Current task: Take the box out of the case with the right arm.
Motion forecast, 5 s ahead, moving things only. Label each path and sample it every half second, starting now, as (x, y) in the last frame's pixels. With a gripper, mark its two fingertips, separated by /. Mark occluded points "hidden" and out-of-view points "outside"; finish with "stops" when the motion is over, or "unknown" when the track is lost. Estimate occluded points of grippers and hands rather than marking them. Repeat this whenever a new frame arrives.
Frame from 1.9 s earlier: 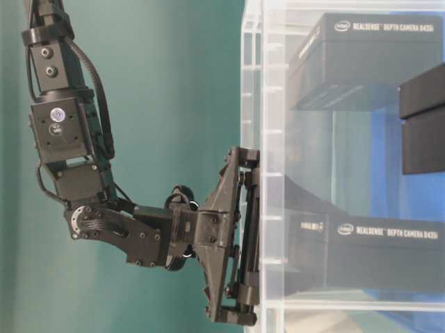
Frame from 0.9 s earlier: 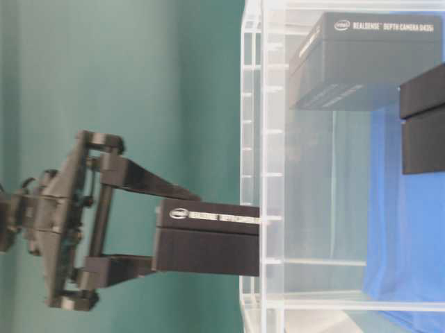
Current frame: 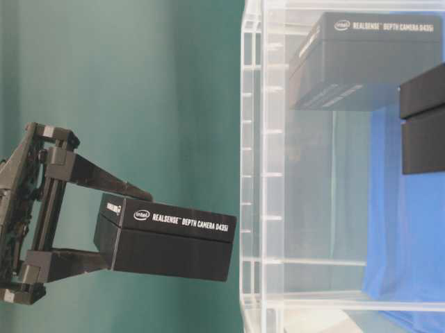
black RealSense camera box: (165, 237) (165, 237) (163, 238) (161, 239) (159, 241) (150, 258) (141, 274) (230, 287) (357, 298) (398, 297) (418, 297)
robot's right gripper: (130, 256)/(142, 197) (130, 256)/(141, 197) (130, 256)/(142, 196) (130, 256)/(141, 197) (121, 261)/(133, 199) (88, 303)/(108, 214) (50, 327)/(80, 209) outside/(148, 216) outside/(351, 254) outside outside

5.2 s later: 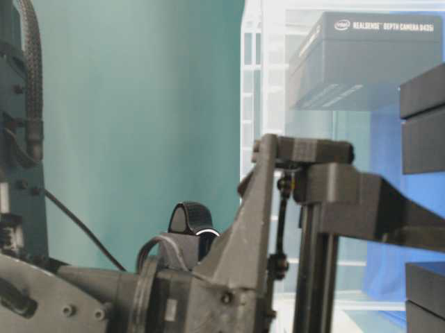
robot's right gripper: outside outside/(417, 238) outside/(247, 215) (202, 267)/(211, 132) outside outside outside outside outside (192, 6)/outside (198, 118)/(207, 46)

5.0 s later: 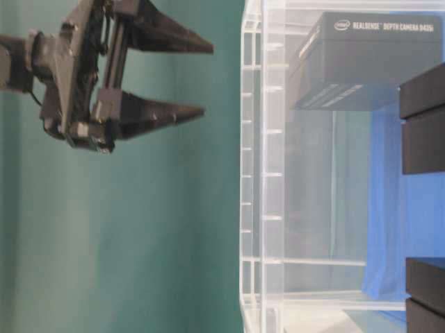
black RealSense camera box: (366, 62) (366, 62) (366, 62) (366, 62) (366, 62) (366, 62) (366, 62) (366, 62) (366, 62) (354, 62) (331, 62)
robot's right gripper: (197, 116)/(206, 44) (201, 113)/(207, 41) (201, 113)/(207, 41) (200, 114)/(207, 41) (201, 113)/(207, 40) (202, 112)/(208, 39) (215, 107)/(220, 34) (272, 110)/(276, 33) (314, 115)/(316, 38) (324, 120)/(327, 42) (324, 108)/(326, 52)

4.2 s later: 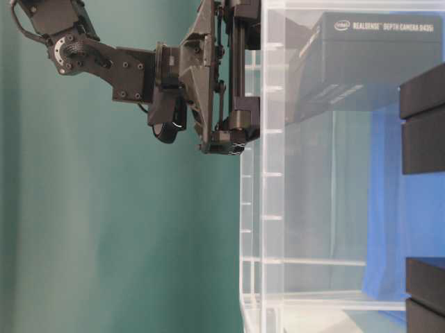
black RealSense camera box: (366, 62) (343, 62) (320, 62) (297, 62) (239, 57) (181, 51) (181, 51) (181, 51) (181, 51) (181, 51) (178, 49)
robot's right gripper: (321, 119)/(323, 42) (323, 110)/(326, 51) (322, 108)/(324, 52) (247, 102)/(249, 45) (159, 96)/(161, 39) (138, 91)/(139, 34) stops

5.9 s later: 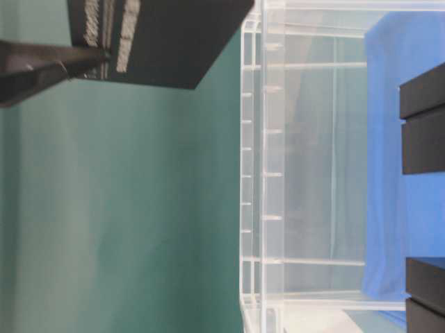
black RealSense camera box: (156, 29) (159, 20) (162, 11) (247, 4) (407, 0) hidden hidden hidden hidden hidden hidden
robot's right gripper: (103, 53)/outside outside outside outside outside outside outside outside outside outside outside

